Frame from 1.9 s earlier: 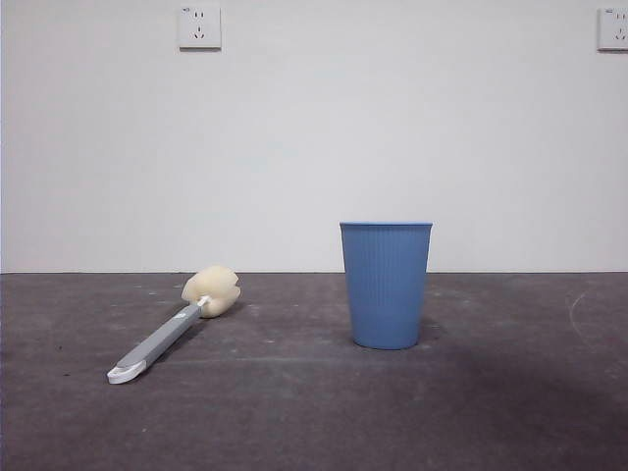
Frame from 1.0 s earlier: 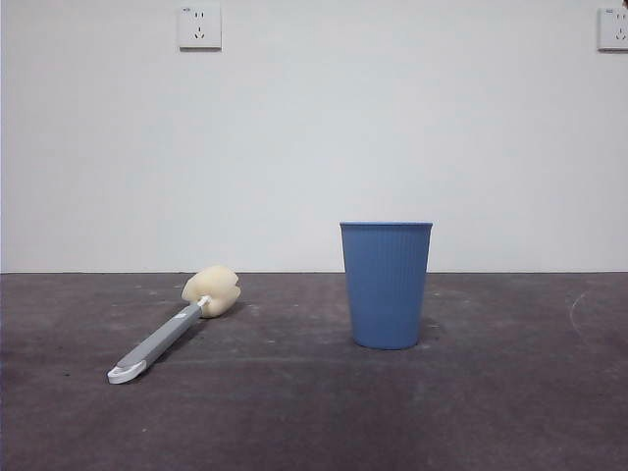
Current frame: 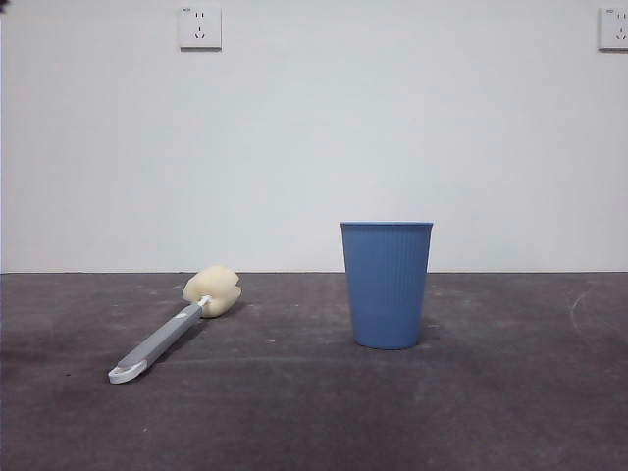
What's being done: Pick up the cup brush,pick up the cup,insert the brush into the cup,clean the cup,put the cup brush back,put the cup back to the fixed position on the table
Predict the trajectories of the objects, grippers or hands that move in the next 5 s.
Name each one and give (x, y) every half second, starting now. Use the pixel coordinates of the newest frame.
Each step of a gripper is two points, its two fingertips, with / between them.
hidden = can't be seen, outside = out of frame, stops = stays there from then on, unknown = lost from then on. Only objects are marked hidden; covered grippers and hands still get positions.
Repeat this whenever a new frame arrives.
cup brush with grey handle and sponge head: (179, 322) (179, 322) (180, 322) (202, 322) (221, 262) (164, 133) (118, 78) (112, 80) (112, 80) (109, 89) (120, 115)
blue ribbed cup: (386, 284) (386, 284) (386, 284) (386, 284) (386, 284) (386, 284) (386, 284) (386, 284) (386, 284) (384, 278) (415, 224)
left gripper: (0, 44)/(4, 10) (74, 250)/(174, 235) (80, 356)/(181, 365) (125, 359)/(167, 366) (153, 290)/(174, 294) (80, 143)/(99, 147) (13, 79)/(28, 83) (0, 79)/(14, 82) (0, 79)/(14, 82) (0, 83)/(4, 86) outside
right gripper: outside outside outside outside outside (495, 109)/(559, 189) (441, 202)/(509, 256) (373, 288)/(439, 308) (345, 304)/(398, 312) (343, 304)/(386, 310) (394, 265)/(432, 259)

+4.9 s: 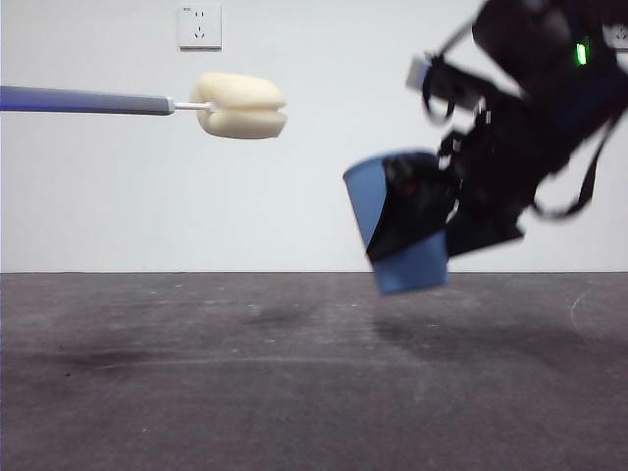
cup brush with grey handle and sponge head: (110, 103) (158, 161) (216, 210) (235, 246) (147, 234) (210, 239) (153, 237) (94, 159) (127, 182) (166, 275) (177, 325)
blue ribbed cup: (400, 220) (473, 239) (484, 238) (432, 252) (422, 262) (401, 257) (398, 257) (399, 229) (394, 84) (402, 9) (411, 0)
left gripper: outside outside (47, 218)/(61, 228) (53, 231)/(67, 242) outside (16, 218)/(29, 229) outside outside (78, 246)/(103, 249) (99, 310)/(124, 314) (115, 365)/(167, 365)
right gripper: (370, 258)/(417, 257) (489, 293)/(491, 266) (524, 299)/(497, 266) (483, 316)/(447, 274) (472, 325)/(435, 280) (453, 323)/(417, 276) (448, 324)/(413, 276) (424, 299)/(418, 260) (364, 115)/(428, 115) (353, 14)/(444, 29) (363, 0)/(453, 14)

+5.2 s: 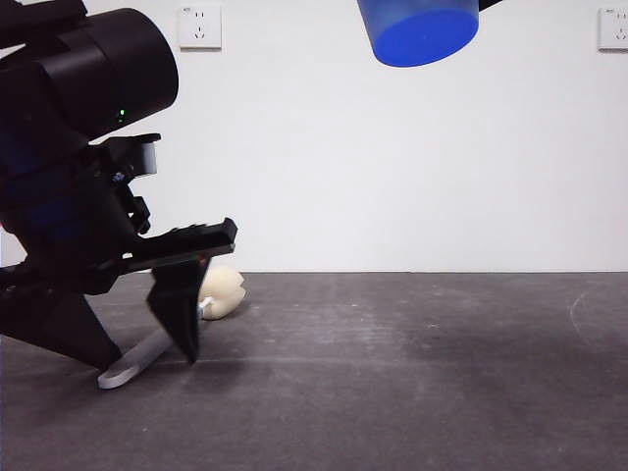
blue ribbed cup: (411, 0) (363, 43) (344, 191) (353, 271) (358, 281) stops
left gripper: (115, 367)/(192, 363) (79, 271)/(160, 255) (24, 116)/(92, 78) (0, 107)/(48, 67) (0, 109)/(46, 70) (0, 116)/(38, 77) (0, 112)/(36, 71) (0, 109)/(28, 68) (0, 128)/(4, 87) (0, 128)/(4, 87) outside
right gripper: (363, 0)/(453, 14) (315, 56)/(394, 61) (307, 233)/(369, 231) (317, 310)/(378, 304) (319, 337)/(393, 329) (349, 309)/(440, 311) (487, 141)/(537, 201) (597, 17)/(612, 110) (579, 45)/(626, 108) stops

